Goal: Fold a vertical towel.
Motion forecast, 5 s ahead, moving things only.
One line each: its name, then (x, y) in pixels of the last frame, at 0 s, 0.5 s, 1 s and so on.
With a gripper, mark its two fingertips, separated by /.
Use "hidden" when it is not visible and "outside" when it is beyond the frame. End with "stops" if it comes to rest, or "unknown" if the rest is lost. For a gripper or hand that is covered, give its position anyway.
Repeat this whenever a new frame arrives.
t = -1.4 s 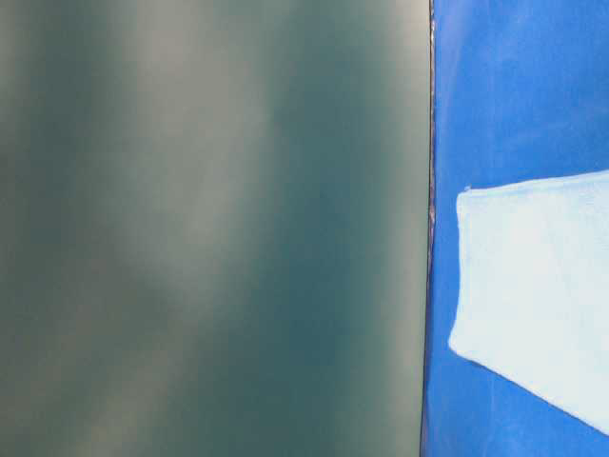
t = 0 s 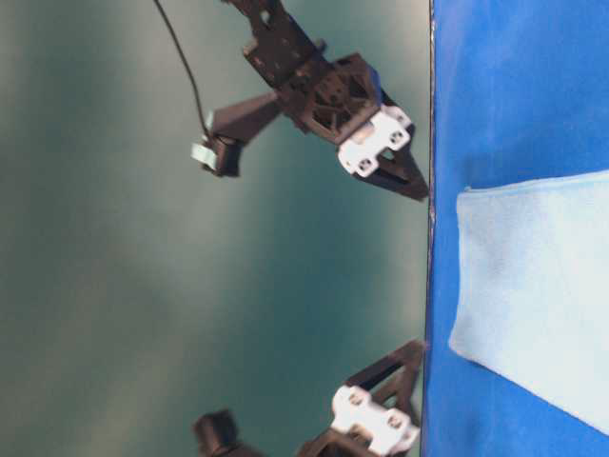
light blue towel: (544, 289) (544, 289) (541, 286) (541, 285) (523, 272) (500, 270) (487, 271) (515, 269) (535, 269) (547, 271) (549, 271)
right gripper: (422, 200)/(428, 192) (466, 211)/(474, 202) (469, 211)/(474, 205) (468, 211)/(474, 204) (446, 198)/(452, 192) (391, 202)/(396, 195) (366, 198)/(373, 191) (443, 180)/(451, 173) (505, 179)/(514, 171) (551, 172)/(571, 165) (513, 159)/(545, 151)
left gripper: (416, 341)/(425, 346) (463, 320)/(473, 326) (470, 332)/(479, 337) (469, 333)/(477, 338) (430, 317)/(438, 322) (391, 326)/(399, 331) (377, 343)/(386, 347) (461, 361)/(471, 367) (525, 364)/(537, 371) (564, 381)/(589, 393) (514, 414)/(542, 428)

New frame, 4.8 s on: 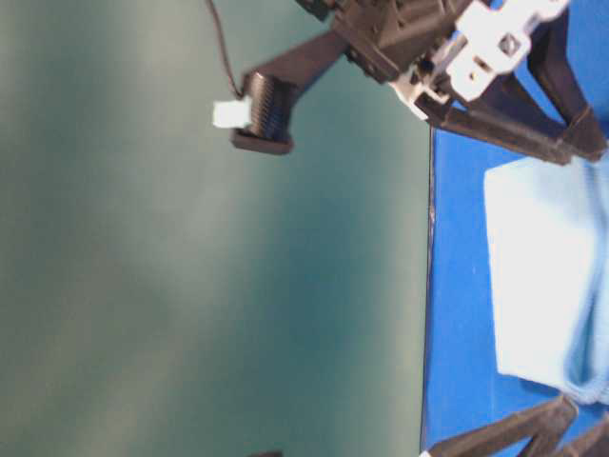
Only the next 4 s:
right gripper: (565, 162)/(599, 157) (444, 154)/(471, 143) (208, 66)/(220, 55) outside outside outside outside outside outside
left gripper: (568, 400)/(607, 417) (443, 432)/(453, 443) outside outside outside outside outside outside outside

